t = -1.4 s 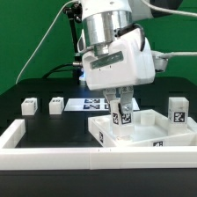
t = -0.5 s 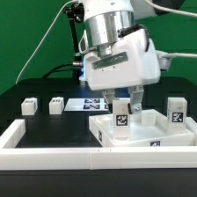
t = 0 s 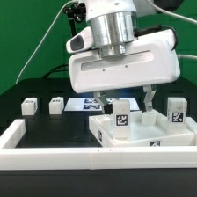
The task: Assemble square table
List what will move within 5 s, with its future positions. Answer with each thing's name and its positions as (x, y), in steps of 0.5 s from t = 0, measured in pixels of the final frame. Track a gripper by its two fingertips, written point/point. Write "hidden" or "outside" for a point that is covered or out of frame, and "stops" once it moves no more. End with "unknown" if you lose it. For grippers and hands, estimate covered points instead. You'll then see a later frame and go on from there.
white square tabletop: (141, 132) (141, 132) (141, 132) (142, 132) (138, 131) (133, 130) stops
white tagged table leg: (121, 119) (122, 119) (123, 119) (124, 119) (126, 119) (130, 119) (131, 119) (132, 119) (132, 120) (133, 120) (135, 120)
white tagged table leg: (177, 116) (177, 116) (177, 115) (178, 115) (175, 113) (171, 110) stops
gripper: (110, 114)/(143, 112) (106, 116)/(142, 112) (105, 116)/(141, 112) (115, 115)/(131, 113) (116, 115)/(132, 114) (124, 115)/(137, 115) (131, 114)/(139, 115) (127, 113)/(150, 115) (124, 113)/(158, 111) (123, 116)/(159, 112) (124, 117)/(156, 112)

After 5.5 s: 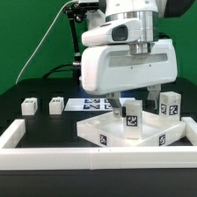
white square tabletop: (132, 130) (131, 129) (132, 129) (133, 129) (135, 129) stops
white tagged table leg: (133, 120) (131, 119) (130, 119) (136, 119) (145, 119) (154, 119) stops
white tagged table leg: (170, 109) (170, 109) (170, 110) (170, 108) (170, 106) (170, 104) stops
gripper: (123, 116)/(148, 110) (127, 116)/(142, 112) (129, 115)/(140, 112) (128, 115)/(143, 113) (132, 115)/(149, 115) (144, 115)/(158, 116) (147, 114)/(158, 116) (141, 115)/(171, 116) (143, 114)/(179, 112) (142, 116)/(176, 112) (140, 117)/(169, 112)

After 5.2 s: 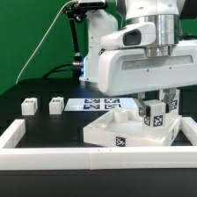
white square tabletop: (135, 128) (135, 128) (137, 130) (140, 131) stops
white tagged table leg: (154, 119) (155, 120) (160, 120) (166, 120) (170, 120) stops
gripper: (144, 116)/(165, 113) (148, 116)/(163, 114) (150, 115)/(167, 114) (159, 114)/(173, 116) (163, 113)/(178, 116) (161, 113)/(193, 115) (161, 114)/outside (153, 116)/(188, 112) (156, 117)/(185, 112) (164, 116)/(177, 114) (163, 116)/(177, 114)

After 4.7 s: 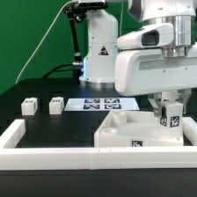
white tagged table leg: (170, 120) (171, 121) (169, 120) (162, 120) stops
gripper: (164, 116)/(177, 114) (164, 116)/(180, 114) (164, 115)/(180, 116) (156, 114)/(171, 116) (150, 107)/(181, 109) (134, 86)/(168, 85) (131, 85)/(165, 84) (112, 93)/(143, 93) (100, 98)/(130, 100) (95, 107)/(122, 110) (89, 117)/(116, 121)

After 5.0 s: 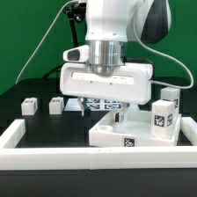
white square tabletop: (138, 130) (138, 130) (137, 129) (137, 129) (137, 129) (139, 127) (138, 125) (132, 123) (128, 123) (124, 124) (141, 131)
white tagged table leg: (163, 120) (163, 120) (161, 120) (161, 120) (161, 120) (167, 117) (172, 112) (171, 107) (163, 103) (152, 102) (164, 105)
white tagged table leg: (170, 104) (170, 104) (170, 104) (170, 104) (170, 104) (164, 102) (152, 98) (135, 96) (114, 96) (102, 99) (113, 103)
gripper: (89, 117)/(116, 121) (89, 123)/(116, 127) (100, 124)/(105, 125) (101, 124)/(104, 125) (101, 124)/(104, 125) (100, 123)/(103, 124) (103, 124)/(106, 124) (100, 125)/(102, 125) (116, 129)/(118, 129) (118, 132)/(118, 131) (142, 140)/(142, 139)

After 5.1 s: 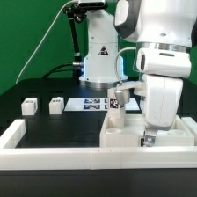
white square tabletop: (145, 132) (145, 132) (154, 133) stops
white tagged table leg: (167, 106) (166, 105) (171, 106) stops
gripper: (148, 143)/(148, 142) (146, 144)/(146, 143) (161, 144)/(160, 143) (160, 145)/(158, 142) (162, 140)/(158, 131) (132, 104)/(142, 101) (75, 88)/(95, 84) (63, 90)/(85, 86) (59, 91)/(86, 86) (58, 95)/(84, 89) (51, 94)/(78, 91)

